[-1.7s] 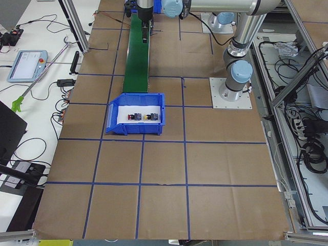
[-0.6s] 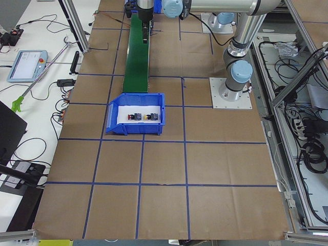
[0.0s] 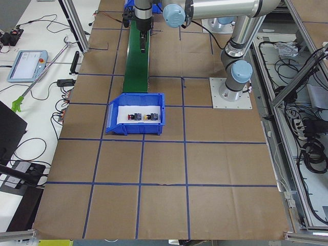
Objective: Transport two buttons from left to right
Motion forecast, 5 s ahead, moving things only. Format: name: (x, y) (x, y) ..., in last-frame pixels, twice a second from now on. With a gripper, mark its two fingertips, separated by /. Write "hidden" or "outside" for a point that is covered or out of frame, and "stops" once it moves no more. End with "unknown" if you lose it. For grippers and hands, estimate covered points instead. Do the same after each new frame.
yellow push button: (151, 117) (151, 117) (151, 117) (151, 117) (151, 117) (151, 117) (151, 117) (150, 116) (148, 113) (146, 110) (140, 95)
robot's left gripper: (144, 52)/(145, 41) (142, 80)/(144, 67) (142, 103)/(144, 89) (145, 112)/(147, 98) (150, 114)/(151, 101) (151, 118)/(152, 105) (151, 122)/(152, 110) (151, 122)/(151, 114) (150, 120)/(150, 115) (145, 114)/(146, 108) (140, 105)/(140, 99)

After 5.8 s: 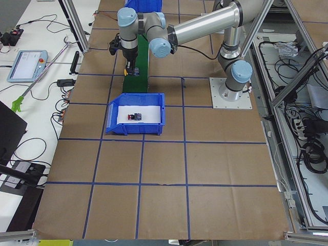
robot's left gripper: (132, 75)/(133, 70) (133, 76)/(134, 72) (135, 81)/(136, 77) (133, 80)/(135, 72) (133, 70)/(136, 60) (130, 67)/(133, 56) (129, 85)/(133, 73) (131, 101)/(134, 87) (129, 113)/(131, 100) (130, 121)/(133, 108) (131, 122)/(133, 110)

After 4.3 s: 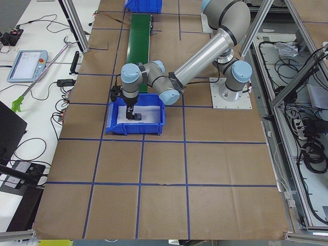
yellow push button: hidden hidden hidden (137, 60) hidden hidden (137, 53) (138, 52) (138, 50) hidden hidden
red push button: (135, 117) (135, 117) (135, 117) (135, 116) (135, 110) (134, 98) (133, 85) (134, 75) (135, 69) (135, 74) (135, 79)
robot's left gripper: (130, 118)/(132, 106) (132, 123)/(134, 110) (131, 122)/(133, 111) (131, 118)/(132, 114) (131, 112)/(131, 108) (132, 104)/(133, 99) (129, 89)/(130, 85) (131, 73)/(132, 69) (133, 72)/(134, 68) (133, 78)/(133, 75) (133, 85)/(133, 81)

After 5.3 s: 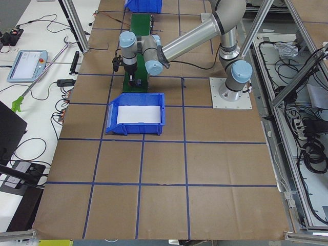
yellow push button: hidden hidden hidden (138, 39) (139, 37) (139, 35) (139, 33) (139, 31) (139, 29) (139, 27) (139, 25)
red push button: (135, 83) (135, 81) (135, 79) (135, 77) (136, 75) (136, 72) (136, 70) (136, 68) (136, 65) (137, 63) (137, 60)
robot's left gripper: (133, 85)/(133, 81) (132, 85)/(132, 79) (130, 79)/(130, 68) (139, 62)/(139, 51) (150, 53)/(150, 42) (153, 51)/(153, 41) stops
robot's right gripper: outside outside outside outside outside outside outside (141, 7)/(142, 1) (137, 18)/(139, 11) (137, 26)/(138, 20) (139, 29)/(140, 24)

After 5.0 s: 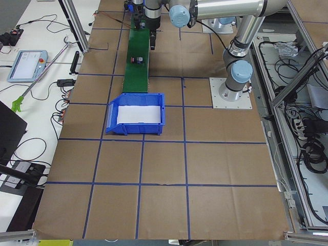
red push button: (137, 60) (137, 58) (137, 56) (137, 53) (137, 51) (137, 49) (138, 47) (138, 45) (138, 43) (138, 41) (138, 39)
robot's right gripper: (139, 29)/(140, 24) (141, 24)/(142, 21) (137, 0)/outside outside outside outside (151, 1)/outside (151, 2)/outside outside outside outside

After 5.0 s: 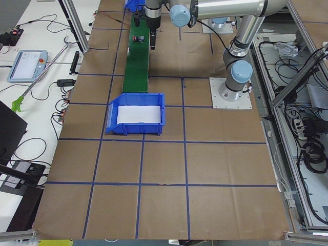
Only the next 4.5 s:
red push button: (138, 39) (139, 37) (139, 35) (139, 34) (139, 32) (139, 30) (139, 28) (139, 26) (139, 25) (140, 22)
robot's right gripper: outside outside outside outside (135, 4)/outside (137, 11)/(139, 5) (138, 17)/(139, 11) (137, 23)/(138, 18) (139, 28)/(141, 22) (142, 26)/(143, 22)

